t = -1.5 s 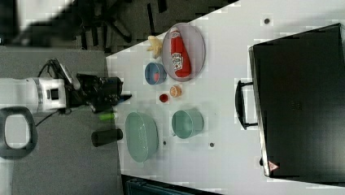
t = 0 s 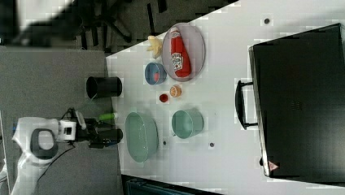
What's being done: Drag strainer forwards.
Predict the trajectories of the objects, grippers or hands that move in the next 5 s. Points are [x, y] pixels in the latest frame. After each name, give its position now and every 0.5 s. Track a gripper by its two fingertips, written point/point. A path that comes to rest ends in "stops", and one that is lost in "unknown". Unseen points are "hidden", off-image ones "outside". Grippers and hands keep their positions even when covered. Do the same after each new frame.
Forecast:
green oval strainer: [142, 137] [142, 137] [142, 137] [142, 136] [141, 130] [139, 116] [137, 102] [135, 92] [134, 85] stops
black robot gripper: [114, 126]/[118, 143] [126, 121]/[129, 138] [137, 117]/[141, 134] [141, 115]/[144, 132] [140, 110]/[144, 127] [138, 95]/[142, 112] [136, 81]/[140, 97] [132, 71]/[136, 87] [127, 62]/[130, 80] [116, 70]/[120, 87] [104, 71]/[109, 91]

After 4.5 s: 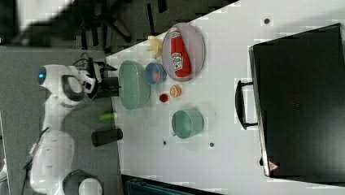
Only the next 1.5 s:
black robot gripper: [117, 69]/[121, 87] [104, 71]/[109, 91] [110, 69]/[118, 91] [115, 67]/[127, 91]

